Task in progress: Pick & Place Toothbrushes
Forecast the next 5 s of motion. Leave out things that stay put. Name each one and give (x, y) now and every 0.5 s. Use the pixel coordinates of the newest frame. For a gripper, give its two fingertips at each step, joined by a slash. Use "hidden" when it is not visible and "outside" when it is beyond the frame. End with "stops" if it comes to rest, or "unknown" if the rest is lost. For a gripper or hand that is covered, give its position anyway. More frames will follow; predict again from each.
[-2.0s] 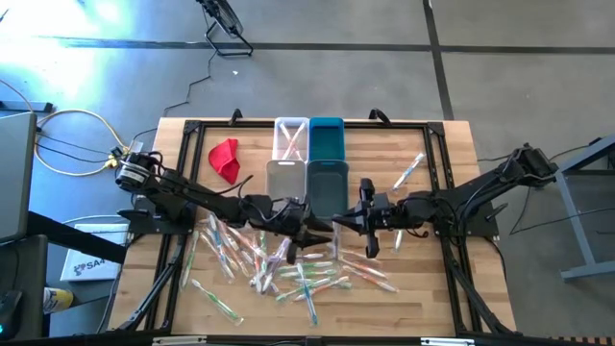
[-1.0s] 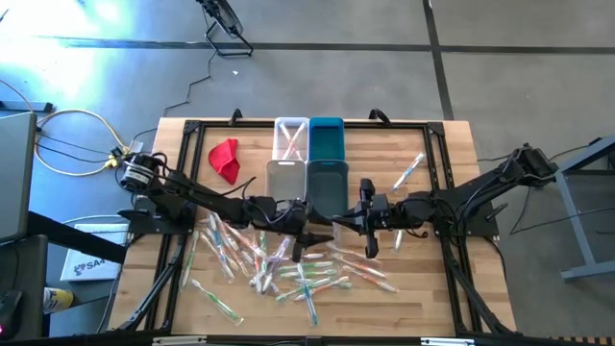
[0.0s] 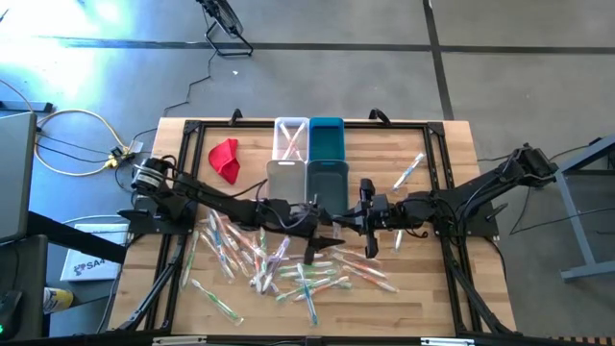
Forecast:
wrapped blue toothbrush: (336, 236) (336, 236) (336, 236) (336, 236) (336, 236) (330, 229) (308, 190) (293, 170) (288, 174) (288, 178) (289, 181)
robot's left gripper: (347, 228)/(346, 242) (346, 232)/(345, 245) (346, 236)/(345, 241) (346, 238)/(345, 239) (346, 238)/(345, 239) (342, 240)/(342, 241) (312, 192)/(312, 193) (295, 166)/(295, 166) (291, 171)/(291, 172) (286, 185)/(286, 185) (285, 181)/(291, 186)
robot's right gripper: (334, 218)/(334, 218) (334, 218)/(334, 218) (334, 218)/(334, 218) (334, 219)/(334, 218) (336, 226)/(335, 223) (359, 220)/(357, 205) (362, 224)/(360, 210) (350, 233)/(349, 219) stops

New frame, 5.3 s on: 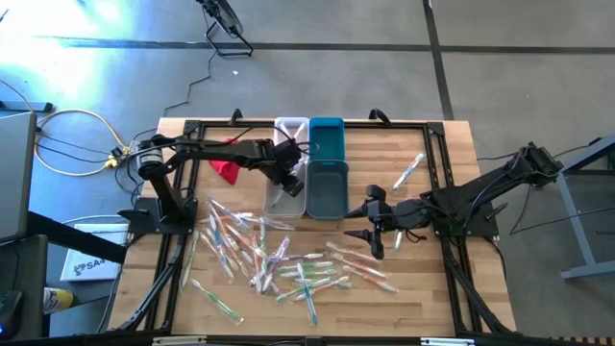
robot's left gripper: (287, 182)/(294, 187) (295, 176)/(301, 183) (295, 189)/(296, 193) (300, 204)/(300, 205) (291, 219)/(291, 219) (280, 219)/(280, 220) (264, 202)/(264, 202) (249, 198)/(249, 199) (249, 195)/(249, 196) (252, 196)/(252, 197) (254, 198)/(254, 199)
robot's right gripper: (345, 231)/(345, 218) (345, 233)/(345, 219) (346, 233)/(346, 219) (348, 233)/(348, 220) (348, 233)/(349, 220) (345, 226)/(347, 213) (342, 200)/(347, 188) (342, 193)/(347, 181) (341, 192)/(346, 180) (341, 191)/(346, 181) (346, 156)/(355, 149)

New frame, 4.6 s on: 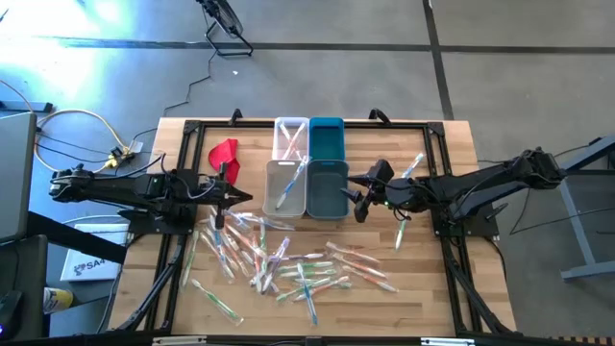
robot's right gripper: (342, 187)/(348, 178) (348, 148)/(358, 142) (362, 126)/(371, 126) (360, 136)/(363, 135) (382, 156)/(383, 156) (384, 162)/(384, 162) (396, 172)/(400, 172) (400, 175)/(407, 175) (413, 177)/(413, 177) (401, 178)/(401, 178) (381, 187)/(381, 187)

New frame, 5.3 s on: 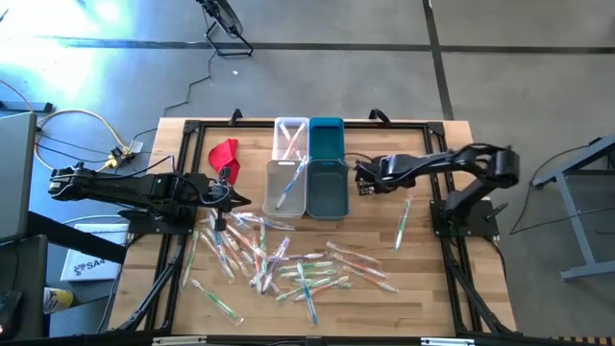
wrapped blue toothbrush: hidden (383, 181) (383, 181) (383, 181) (383, 179) (381, 180) (382, 177) (385, 147) (373, 143) (359, 142) (346, 151)
robot's left gripper: (251, 202)/(251, 202) (251, 202)/(251, 202) (251, 202)/(251, 202) (251, 202)/(251, 202) (251, 202)/(251, 202) (251, 202)/(251, 202) (251, 202)/(251, 202) (251, 201)/(251, 202) (253, 200)/(253, 201) (255, 197)/(255, 198) (257, 183)/(257, 183)
robot's right gripper: (383, 184)/(383, 184) (388, 174)/(388, 174) (384, 174)/(390, 175) (379, 179)/(388, 180) (378, 186)/(387, 187) (381, 187)/(383, 187) (384, 181)/(385, 181) (388, 161)/(388, 161) (379, 150)/(380, 150) (356, 153)/(356, 152) (343, 163)/(343, 163)

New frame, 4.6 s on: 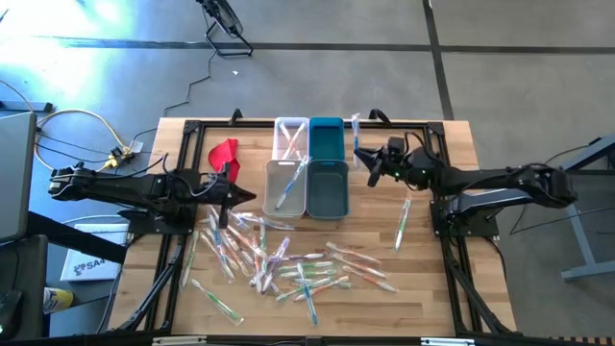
wrapped blue toothbrush: (356, 141) (343, 155) (331, 169) (319, 177) (312, 179) (311, 179) (311, 179) (302, 181) (292, 183) stops
robot's left gripper: (256, 196)/(256, 196) (257, 181)/(258, 182) (265, 185)/(265, 185) (274, 195)/(275, 195) (281, 188)/(281, 188) (289, 176)/(289, 177) (290, 170)/(290, 180) (290, 171)/(290, 181) (290, 173)/(290, 182) (290, 177)/(289, 187) (292, 178)/(291, 187)
robot's right gripper: (355, 151)/(356, 150) (338, 169)/(338, 169) (330, 180)/(330, 179) (317, 185)/(317, 184) (315, 184)/(315, 183) (315, 186)/(315, 185) (315, 187)/(315, 186) (304, 187)/(304, 186) (295, 186)/(295, 185) stops

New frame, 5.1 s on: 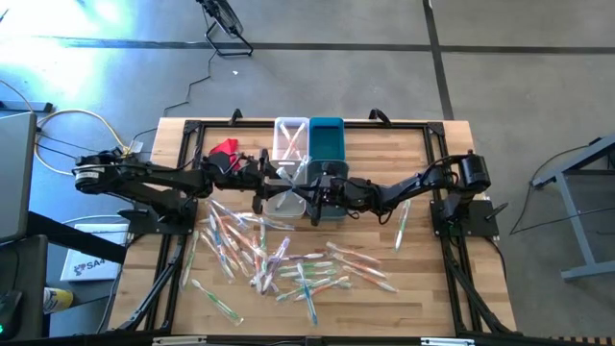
robot's right gripper: (295, 189)/(295, 188) (295, 188)/(295, 187) (295, 188)/(295, 187) (295, 188)/(295, 187) (294, 191)/(297, 183) (298, 192)/(302, 180) stops

